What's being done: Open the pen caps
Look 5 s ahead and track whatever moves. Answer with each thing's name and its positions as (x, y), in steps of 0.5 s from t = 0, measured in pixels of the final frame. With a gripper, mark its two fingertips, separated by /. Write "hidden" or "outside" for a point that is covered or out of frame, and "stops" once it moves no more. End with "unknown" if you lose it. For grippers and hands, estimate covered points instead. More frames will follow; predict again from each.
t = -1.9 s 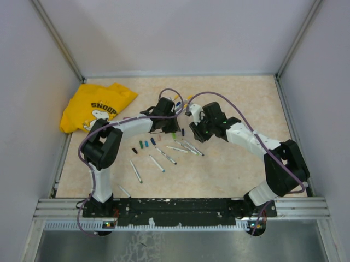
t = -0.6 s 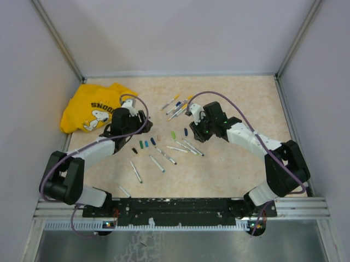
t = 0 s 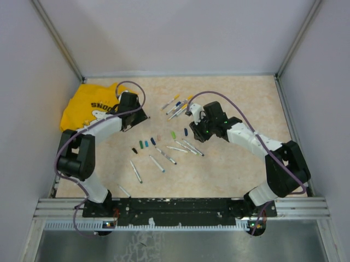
white pen body with magenta tip: (138, 117) (138, 117) (138, 117) (138, 117) (137, 119) (135, 124) (134, 126) (134, 128) (136, 129) (137, 130) (144, 128)
magenta pen cap: hidden hidden hidden (126, 118) (126, 118) hidden hidden hidden hidden hidden (145, 114)
robot's left gripper: (139, 121)/(146, 117) (139, 126)/(147, 120) (138, 125)/(146, 119) (137, 124)/(146, 116) (135, 121)/(144, 114) (134, 126)/(136, 125) (133, 130)/(133, 130) (136, 131)/(136, 131) (134, 131)/(139, 130) (137, 131)/(137, 131) (143, 126)/(143, 126)
robot's right gripper: (195, 137)/(198, 134) (195, 137)/(198, 134) (195, 138)/(198, 134) (195, 138)/(198, 134) (194, 138)/(197, 135) (194, 138)/(197, 135) (194, 138)/(197, 135) (194, 138)/(197, 135) (194, 139)/(196, 135) (192, 139)/(195, 135) (189, 135)/(191, 131)

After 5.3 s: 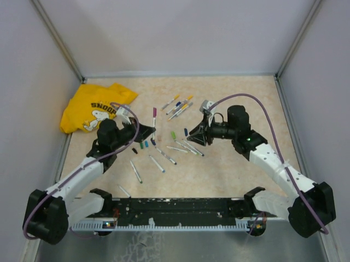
white pen body with magenta tip: (154, 126) (173, 131) (176, 132) (179, 133) (182, 134) (182, 136) (182, 139) stops
magenta pen cap: (155, 112) (173, 115) (175, 117) (177, 118) (178, 120) (178, 123) (177, 126) stops
robot's left gripper: (155, 128)/(155, 128) (174, 133)/(174, 133) (182, 134)/(182, 134) (183, 134)/(184, 136) (164, 129)/(174, 139) (158, 136)/(169, 147) (158, 138)/(169, 151) (154, 132)/(162, 142) (164, 131)/(166, 142) (171, 126)/(172, 135) (178, 126)/(177, 132)
robot's right gripper: (187, 137)/(189, 133) (183, 146)/(184, 137) (180, 144)/(182, 138) (180, 143)/(180, 142) (181, 143)/(181, 142) (183, 146)/(183, 145) (183, 147)/(184, 146) stops

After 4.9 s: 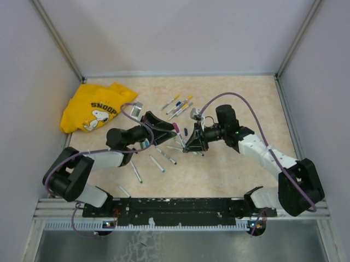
white pen body with magenta tip: (181, 140) (181, 140) (185, 140) (180, 136) (188, 136) (200, 137) (206, 139) (206, 142) stops
magenta pen cap: (176, 128) (177, 128) (182, 131) (175, 127) (162, 129) (148, 134) (144, 138) (147, 142) (150, 145) (152, 147) (162, 148)
robot's left gripper: (177, 126)/(176, 133) (179, 128)/(179, 128) (184, 131)/(184, 131) (178, 127)/(178, 127) (143, 98)/(143, 98) (143, 130)/(143, 130) (148, 140)/(148, 140) (150, 143)/(150, 143) (150, 144)/(150, 144) (153, 145)/(153, 145) (166, 151)/(166, 151)
robot's right gripper: (183, 149)/(183, 148) (183, 150)/(183, 148) (182, 148)/(182, 143) (181, 144)/(181, 143) (182, 147)/(182, 146) (203, 137)/(203, 136) (206, 144)/(207, 143) (207, 146)/(208, 145) (207, 147)/(209, 145) stops

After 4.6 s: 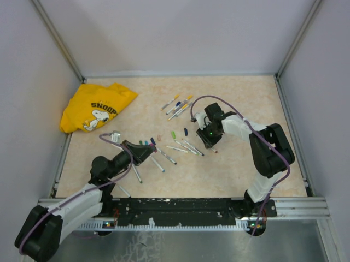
magenta pen cap: (153, 147) (165, 148) (177, 148) (189, 146) (197, 142) hidden hidden hidden hidden (194, 129) (194, 129)
robot's left gripper: (155, 147)/(155, 147) (168, 151)/(168, 151) (179, 150)/(179, 150) (192, 145)/(192, 145) (202, 140)/(202, 140) (202, 138)/(202, 138) (201, 133)/(201, 133) (192, 127)/(192, 127) (191, 128)/(193, 128) (190, 129)/(195, 128) (175, 125)/(185, 129)
robot's right gripper: (206, 148)/(210, 144) (205, 148)/(211, 142) (205, 143)/(211, 136) (207, 132)/(215, 126) (213, 124)/(221, 118) (215, 121)/(223, 116) (216, 120)/(225, 116) (217, 120)/(226, 115) (217, 120)/(226, 115) (217, 120)/(225, 115) (211, 123)/(219, 118)

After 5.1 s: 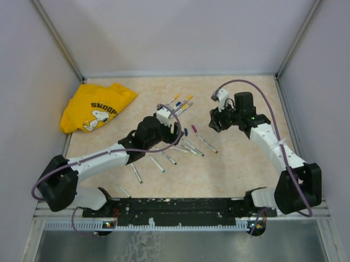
robot's left gripper: (170, 125)/(183, 132) (163, 121)/(179, 129) (157, 117)/(172, 125) (159, 116)/(174, 125) (160, 116)/(174, 125) (159, 117)/(173, 126) (160, 118)/(173, 126) (161, 118)/(173, 125) (163, 115)/(174, 122) (169, 112)/(174, 116) (171, 114)/(175, 117)

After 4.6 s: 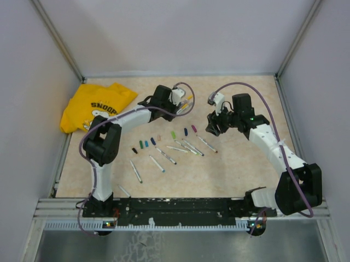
white pen with yellow cap: (178, 112) (178, 112) (178, 112) (178, 112) (178, 112) (177, 112) (175, 112) (173, 117) (170, 123) (174, 128) (179, 132)
robot's left gripper: (171, 113)/(174, 116) (170, 113)/(175, 117) (169, 115)/(173, 118) (170, 116)/(172, 119) (171, 118)/(171, 118) (168, 120)/(169, 121) (167, 118)/(168, 118) (165, 126)/(166, 126) (165, 134)/(165, 135) (174, 143)/(174, 143) (178, 145)/(179, 145)
robot's right gripper: (206, 130)/(212, 123) (206, 130)/(212, 123) (206, 130)/(212, 123) (206, 130)/(212, 123) (206, 130)/(212, 123) (206, 130)/(212, 123) (206, 130)/(211, 123) (201, 133)/(205, 127) (196, 136)/(200, 129) (195, 137)/(198, 130) (193, 138)/(196, 132)

